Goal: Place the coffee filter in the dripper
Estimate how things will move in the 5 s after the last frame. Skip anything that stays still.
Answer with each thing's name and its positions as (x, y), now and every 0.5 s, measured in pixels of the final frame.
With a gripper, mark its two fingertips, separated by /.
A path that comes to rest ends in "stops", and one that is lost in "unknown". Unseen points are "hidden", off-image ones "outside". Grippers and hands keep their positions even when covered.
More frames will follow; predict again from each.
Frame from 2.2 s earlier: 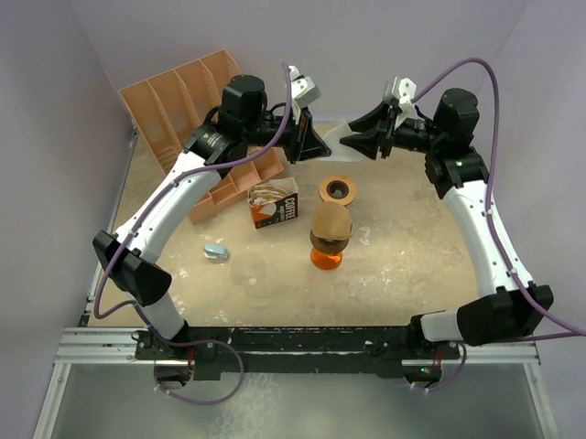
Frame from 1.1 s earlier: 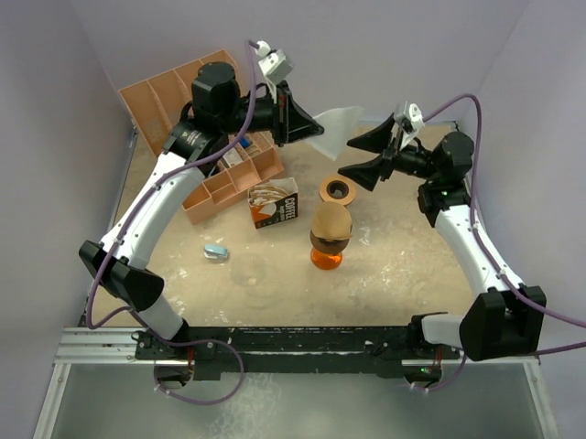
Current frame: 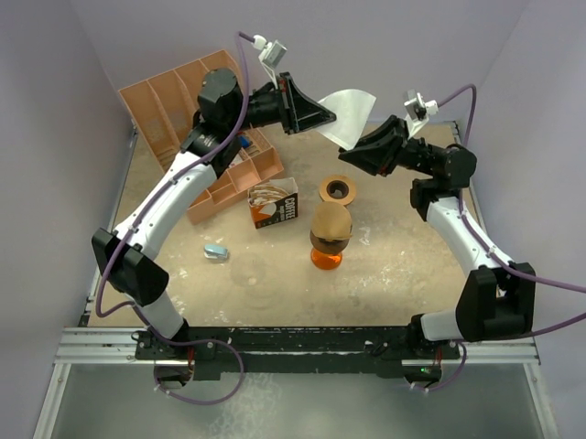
white paper coffee filter: (347, 116) (346, 113) (348, 113) (348, 113) (347, 113) (347, 115) (349, 117) (353, 127) (353, 143) (349, 159) (350, 163)
robot's left gripper: (335, 114)/(335, 114) (336, 118)/(336, 118) (337, 117)/(337, 118) (337, 120)/(337, 121) (336, 122)/(337, 123) (336, 123)/(337, 124) (336, 128)/(337, 128) (323, 133)/(327, 142) (305, 148)/(311, 163) (320, 146)/(324, 164) (325, 145)/(328, 161)
robot's right gripper: (339, 153)/(339, 148) (344, 146)/(345, 142) (345, 147)/(345, 138) (347, 142)/(346, 134) (347, 143)/(347, 130) (349, 138)/(349, 132) (350, 126)/(350, 126) (360, 128)/(360, 128) (361, 150)/(361, 150) (360, 163)/(360, 162) (359, 168)/(359, 168)

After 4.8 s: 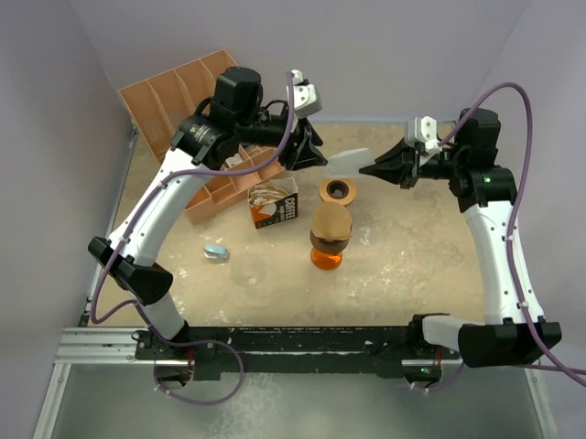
robot's left gripper: (324, 144)/(328, 161) (325, 146)/(328, 163) (338, 153)/(339, 168) (347, 165)/(348, 174) (335, 141)/(336, 150) (341, 159)/(343, 169) (321, 145)/(324, 161) (320, 150)/(323, 167) (327, 155)/(330, 170) (335, 155)/(338, 167) (337, 153)/(340, 162)

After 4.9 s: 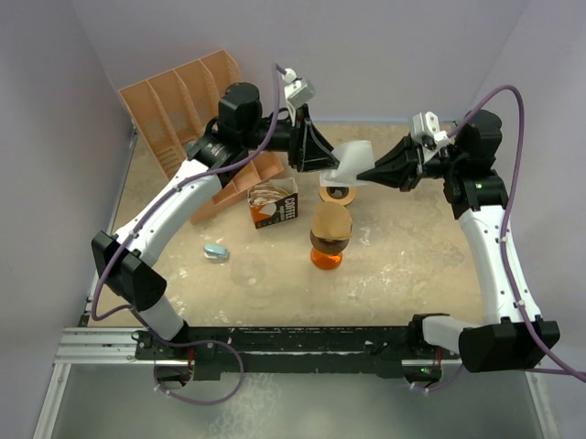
white paper coffee filter: (350, 164) (350, 166) (347, 169) (346, 170) (345, 168) (345, 167) (344, 168) (345, 167) (344, 170) (341, 173) (340, 175)
robot's left gripper: (337, 153)/(340, 162) (342, 142)/(344, 151) (344, 153)/(344, 162) (338, 157)/(340, 168) (345, 144)/(346, 155) (351, 150)/(352, 160) (358, 159)/(358, 163) (357, 161)/(357, 162) (356, 170)/(357, 171) (348, 167)/(349, 167) (346, 167)/(347, 168)

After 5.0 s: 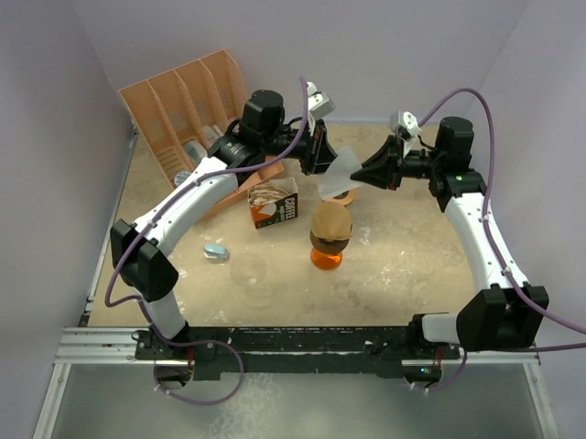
white paper coffee filter: (340, 175) (325, 178) (305, 178) (270, 165) (264, 170) (268, 180) stops
robot's left gripper: (346, 167)/(346, 168) (334, 164)/(335, 165) (312, 162)/(313, 163) (261, 142)/(262, 143) (258, 148)/(259, 148) (265, 157)/(265, 157) (271, 166)/(272, 166) stops
robot's right gripper: (350, 175)/(351, 171) (350, 175)/(351, 164) (350, 170)/(352, 156) (326, 173)/(327, 158) (322, 171)/(324, 156) (300, 179)/(300, 163) (254, 218)/(251, 202) (243, 269)/(238, 253) (250, 291)/(244, 276) (253, 290)/(248, 278) (253, 285)/(250, 277)

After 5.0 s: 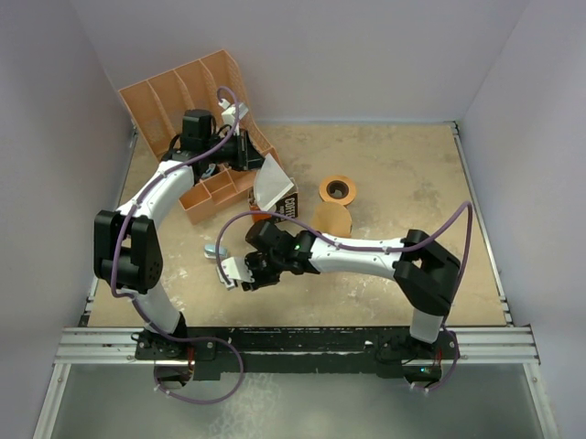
clear glass dripper: (248, 269) (251, 241) (256, 195) (302, 171) (320, 172) (338, 173) (338, 175) stops
robot's left gripper: (269, 164)/(270, 164) (269, 164)/(270, 164) (269, 161)/(270, 161) (268, 160)/(268, 160) (268, 159)/(269, 159) (268, 163)/(269, 163) (268, 163)/(269, 163) (268, 165)/(269, 165) (268, 165)/(269, 165) (266, 167)/(267, 167) (258, 171)/(263, 171)
robot's right gripper: (253, 285)/(250, 277) (249, 280)/(249, 279) (254, 211)/(254, 210) (320, 157)/(320, 157) (342, 168)/(342, 168) (340, 177)/(340, 177) (339, 180)/(339, 180) (339, 181)/(339, 180) (335, 186)/(335, 185) stops

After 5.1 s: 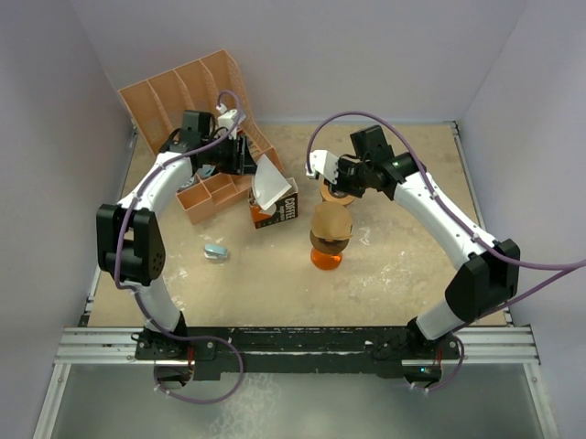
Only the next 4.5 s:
robot's left gripper: (253, 170)/(260, 171) (243, 172)/(255, 175) (240, 158)/(254, 162) (242, 146)/(257, 151) (257, 147)/(272, 152) (291, 147)/(307, 150) (314, 160)/(331, 163) (318, 167)/(330, 169) (328, 172)/(333, 173) (329, 174)/(332, 174)
robot's right gripper: (339, 186)/(339, 186) (339, 184)/(339, 183) (339, 185)/(339, 184) (336, 190)/(337, 185) (329, 184)/(331, 172) (357, 153)/(367, 137) (356, 166)/(368, 154) (352, 174)/(360, 166) (350, 176)/(355, 170) (349, 174)/(354, 169)

